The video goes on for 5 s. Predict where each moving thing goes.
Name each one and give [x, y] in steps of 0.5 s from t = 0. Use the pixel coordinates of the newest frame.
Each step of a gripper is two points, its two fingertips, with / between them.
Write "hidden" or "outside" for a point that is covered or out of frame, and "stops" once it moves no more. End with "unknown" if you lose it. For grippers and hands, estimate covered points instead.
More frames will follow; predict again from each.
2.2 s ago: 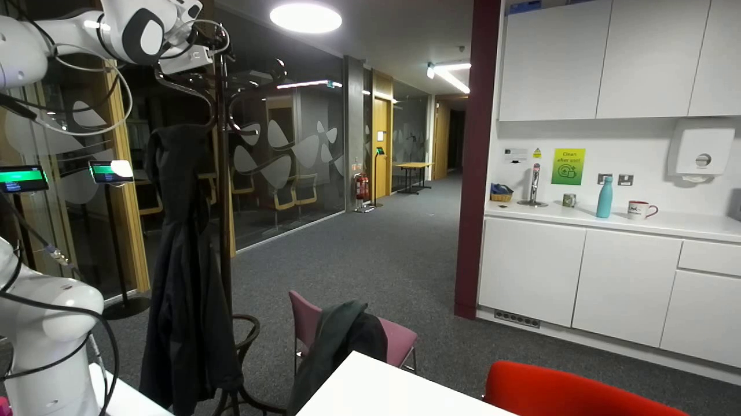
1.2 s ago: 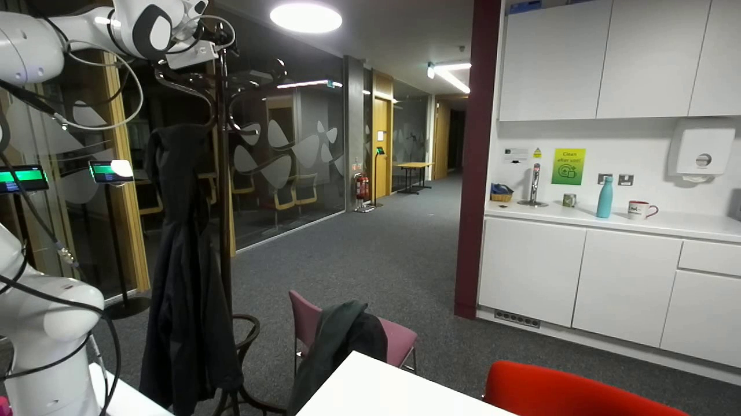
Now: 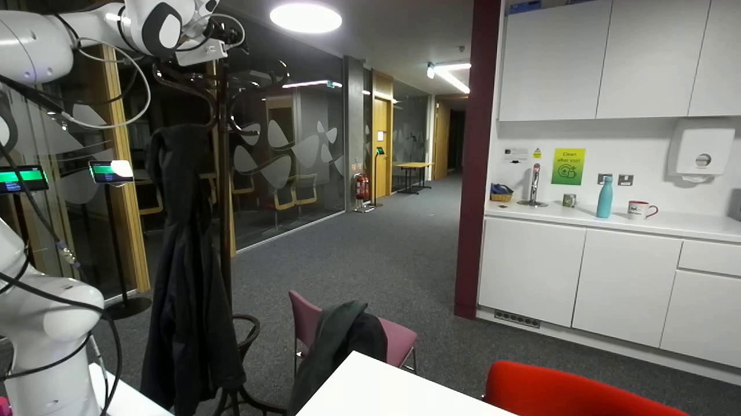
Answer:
gripper: [249, 51]/[225, 57] [254, 51]/[230, 56] [258, 52]/[234, 57] [253, 49]/[229, 53] [237, 51]/[212, 51] [215, 67]/[189, 63] [190, 76]/[161, 69] [195, 69]/[168, 62] [190, 94]/[163, 87] [173, 115]/[147, 108] [160, 126]/[136, 119]

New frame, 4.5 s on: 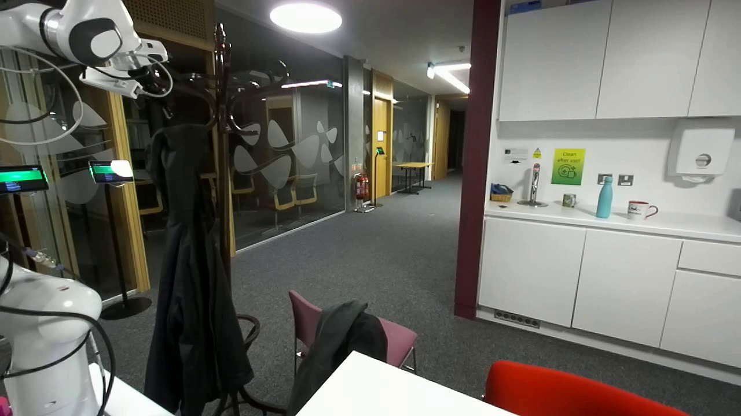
black hooded jacket: [195, 284] [195, 284] [195, 284] [195, 284] [195, 284] [195, 284] [195, 284] [195, 284] [194, 284] [189, 282] [177, 280]
gripper: [172, 116]/[146, 108] [160, 126]/[136, 120] [161, 128]/[137, 123] [166, 137]/[141, 134] [172, 138]/[148, 138] [179, 133]/[156, 131] [179, 135]/[161, 133] [175, 138]/[170, 137] [172, 137]/[172, 137] [165, 128]/[164, 128] [152, 120]/[151, 120]

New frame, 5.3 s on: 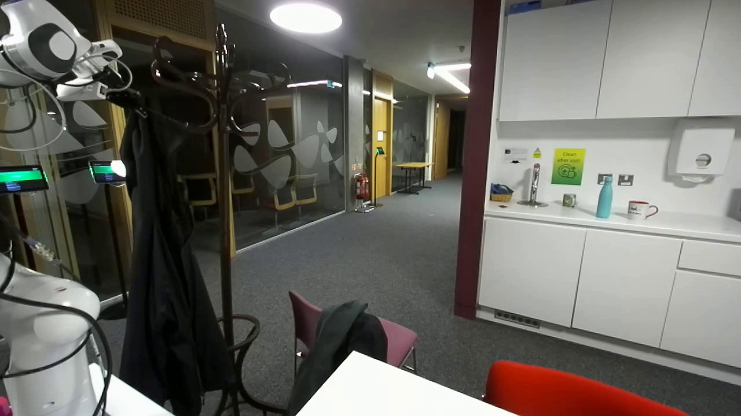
black hooded jacket: [168, 277] [160, 275] [163, 277] [175, 285] [182, 290] [190, 294] [195, 298] [198, 302] [208, 309] [226, 314] [236, 317]
gripper: [147, 115]/[147, 115] [142, 105]/[142, 105] [145, 111]/[145, 111] [152, 123]/[151, 123] [167, 134]/[167, 134] [172, 136]/[171, 136] [176, 140]/[175, 140] [181, 151]/[181, 151] [202, 165]/[202, 165] [214, 176]/[214, 175] [226, 183]/[226, 182]

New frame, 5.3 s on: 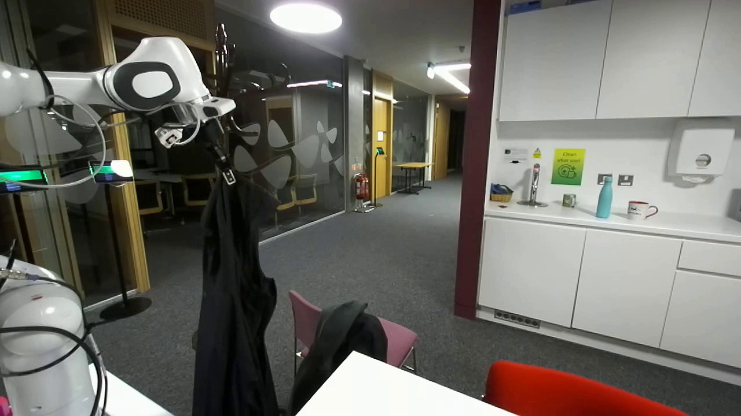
black hooded jacket: [236, 318] [240, 319] [244, 320] [259, 320] [279, 321] [294, 323] [302, 317] [305, 303] [306, 296] [309, 299] [314, 300]
gripper: [234, 183]/[233, 183] [236, 182]/[235, 182] [237, 187]/[237, 186] [260, 190]/[260, 190] [280, 189]/[280, 189] [296, 196]/[296, 196] [311, 190]/[311, 190] [316, 158]/[316, 158] [319, 153]/[318, 153] [320, 158]/[320, 158] [331, 162]/[330, 162]

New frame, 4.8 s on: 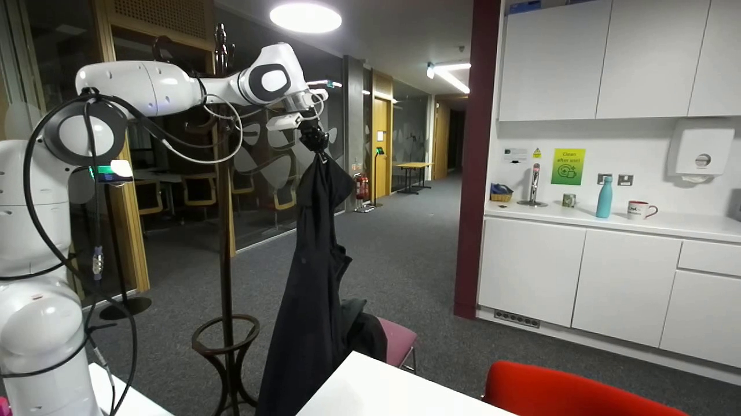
black hooded jacket: [310, 300] [318, 300] [324, 300] [325, 302] [326, 303] [326, 304] [327, 304] [328, 305] hidden hidden hidden
gripper: [326, 162]/[325, 162] [340, 161]/[339, 161] [354, 156]/[354, 156] [356, 159]/[356, 159] [357, 162]/[357, 162] [359, 165]/[359, 165] [359, 165]/[359, 166] [361, 166]/[361, 166] [365, 165]/[360, 166] [372, 157]/[356, 160] [373, 153]/[353, 155]

